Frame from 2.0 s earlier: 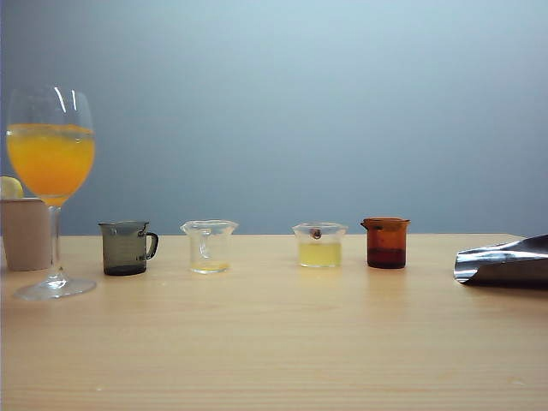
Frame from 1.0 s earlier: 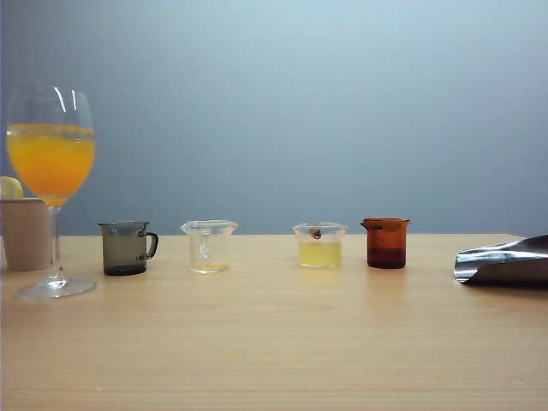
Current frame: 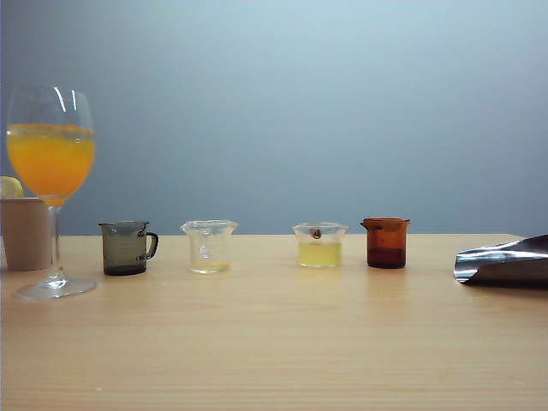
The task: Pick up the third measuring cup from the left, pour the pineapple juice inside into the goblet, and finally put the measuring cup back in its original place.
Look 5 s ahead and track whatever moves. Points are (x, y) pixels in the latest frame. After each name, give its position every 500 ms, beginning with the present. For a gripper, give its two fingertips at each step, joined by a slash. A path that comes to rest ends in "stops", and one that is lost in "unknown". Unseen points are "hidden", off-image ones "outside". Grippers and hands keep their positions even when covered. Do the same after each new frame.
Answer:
robot's right gripper: outside (378, 103)/(380, 104) (321, 158)/(323, 158) (282, 230)/(351, 235) (288, 246)/(351, 251) (295, 248)/(355, 254) (296, 249)/(354, 255) (290, 250)/(346, 256) (285, 245)/(340, 251) (293, 247)/(347, 253) (299, 248)/(336, 252)

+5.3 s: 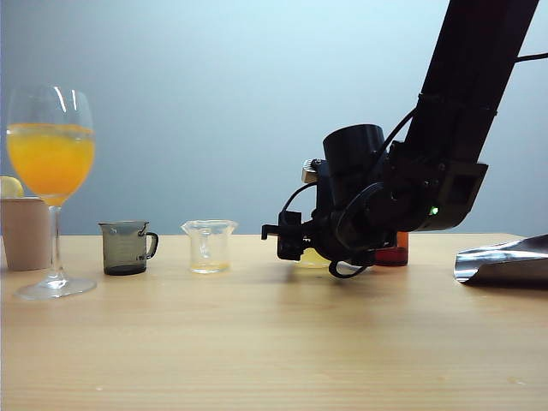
clear measuring cup with wooden handle: (314, 245) (312, 212) (300, 153) (274, 101) (228, 80) (181, 58) (143, 58) (116, 58) (100, 54) (97, 53) (91, 65)
robot's right gripper: (293, 249)/(329, 252) (286, 219)/(322, 223) (278, 154)/(314, 160) (249, 100)/(283, 112) (200, 57)/(236, 73) (153, 51)/(191, 67) (105, 54)/(145, 68) (85, 62)/(128, 74) (72, 62)/(115, 70) (63, 61)/(106, 64) (61, 75)/(102, 70)

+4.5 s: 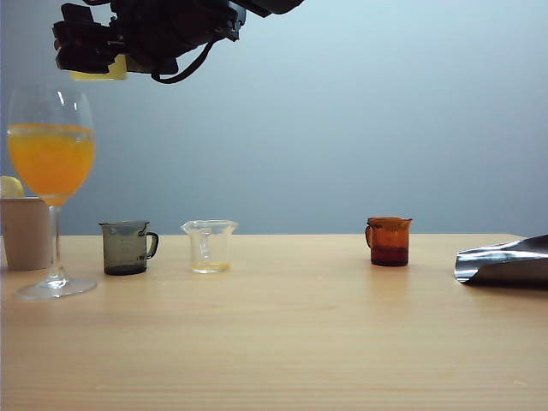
clear measuring cup with wooden handle: (97, 53) (91, 65) (85, 62) (81, 60) (80, 57) (78, 55) (81, 55) (80, 53) stops
robot's right gripper: (63, 61)/(106, 64) (61, 75)/(102, 70) (55, 73)/(94, 61) (57, 75)/(93, 58) (58, 76)/(92, 55) (59, 78)/(91, 53) (64, 80)/(93, 53) (65, 81)/(92, 51) (66, 81)/(91, 50) (69, 83)/(89, 47) (70, 84)/(88, 46)

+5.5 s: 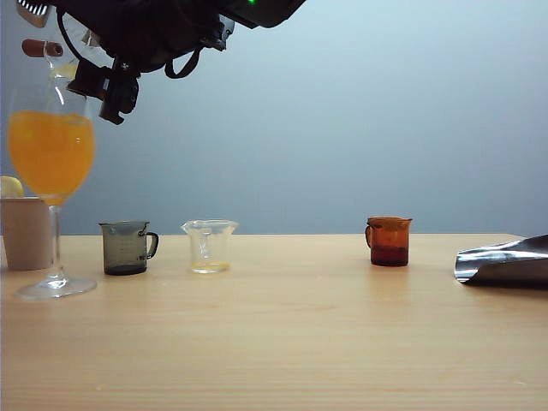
clear measuring cup with wooden handle: (78, 49) (75, 49) (74, 44) (73, 40) (70, 39) (99, 39) (174, 38) (240, 59) (272, 109) (278, 159) (276, 199)
robot's right gripper: (72, 85)/(86, 45) (73, 86)/(81, 42) (74, 75)/(80, 29) (71, 74)/(75, 27) (70, 74)/(74, 26) (84, 73)/(107, 40) (154, 53)/(187, 39) (227, 65)/(259, 60) (249, 124)/(283, 123) (254, 176)/(289, 174) (252, 214)/(287, 211)

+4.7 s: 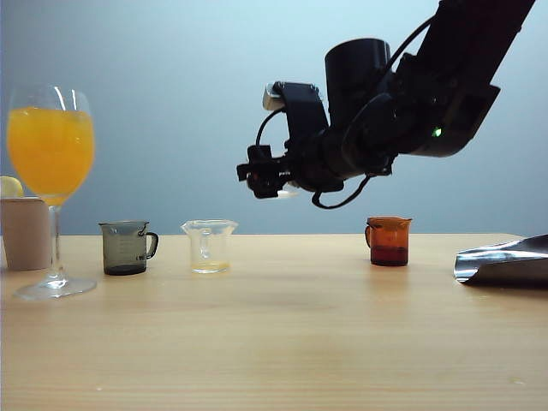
clear measuring cup with wooden handle: (277, 176) (276, 212) (276, 235) (277, 244) (274, 248) stops
robot's right gripper: (252, 183)/(287, 181) (252, 220)/(287, 216) (253, 242)/(288, 239) (253, 254)/(288, 251) (247, 253)/(292, 250) (245, 243)/(295, 241) (258, 236)/(310, 234) (324, 155)/(328, 155) outside outside (516, 67)/(518, 67)

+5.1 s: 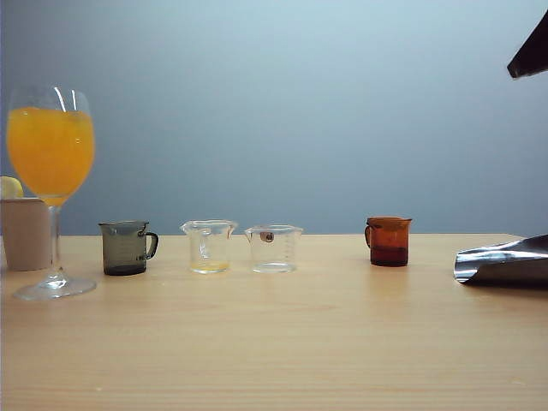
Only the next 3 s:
robot's right gripper: (515, 64)/(516, 64) (515, 64)/(516, 64) (515, 64)/(516, 64) (515, 64)/(516, 64) (515, 64)/(516, 64) outside outside

